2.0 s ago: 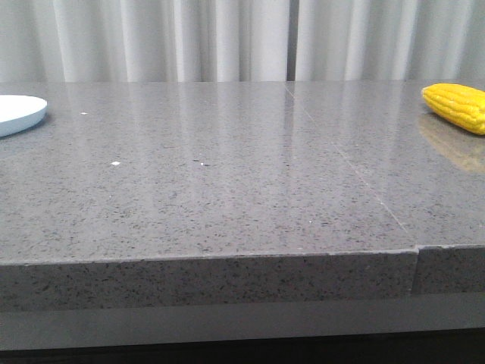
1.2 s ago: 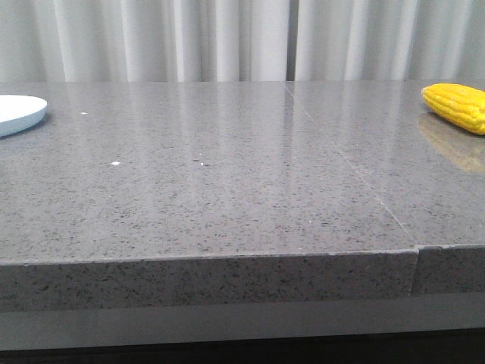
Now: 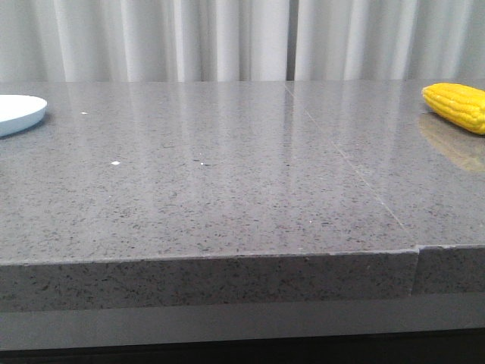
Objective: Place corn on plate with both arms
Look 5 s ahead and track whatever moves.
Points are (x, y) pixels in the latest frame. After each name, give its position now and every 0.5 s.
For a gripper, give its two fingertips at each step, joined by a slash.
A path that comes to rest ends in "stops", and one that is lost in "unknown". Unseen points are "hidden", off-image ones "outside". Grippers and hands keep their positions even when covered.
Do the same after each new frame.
light blue plate: (18, 115) (18, 115) (18, 115) (18, 115) (18, 115) (18, 115) (18, 115) (20, 113) (97, 100) (180, 86) (195, 104)
robot's left gripper: outside outside outside outside outside outside outside outside outside (127, 26)/(128, 26) (164, 71)/(172, 69)

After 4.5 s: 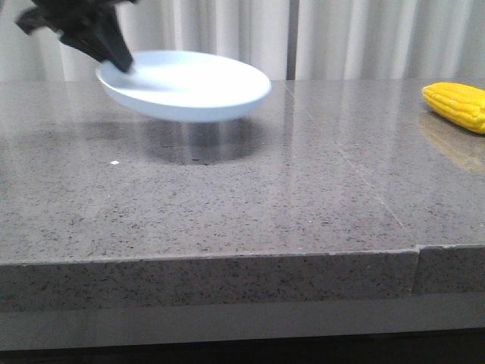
light blue plate: (184, 86) (196, 105) (207, 125) (212, 133) stops
yellow corn cob: (459, 107) (459, 107) (459, 107) (459, 107) (459, 107) (459, 107) (459, 107) (459, 107) (459, 106) (433, 98) (305, 81)
robot's left gripper: (135, 30)/(136, 30) (163, 71)/(173, 68) outside outside outside outside outside stops
robot's right gripper: outside outside outside outside outside outside outside (476, 77)/outside (449, 98)/outside (434, 80)/(468, 82) (277, 36)/(309, 43)

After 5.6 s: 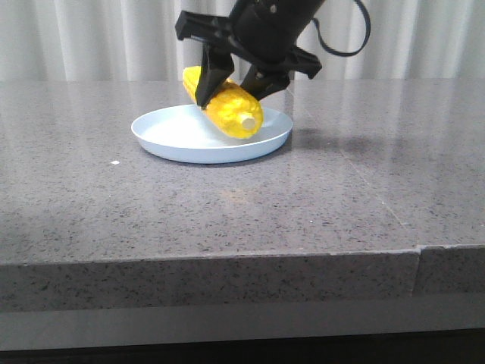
yellow corn cob: (224, 103) (220, 115) stops
robot's right gripper: (205, 91)/(237, 100) (197, 57)/(244, 74) outside outside outside outside outside outside outside stops

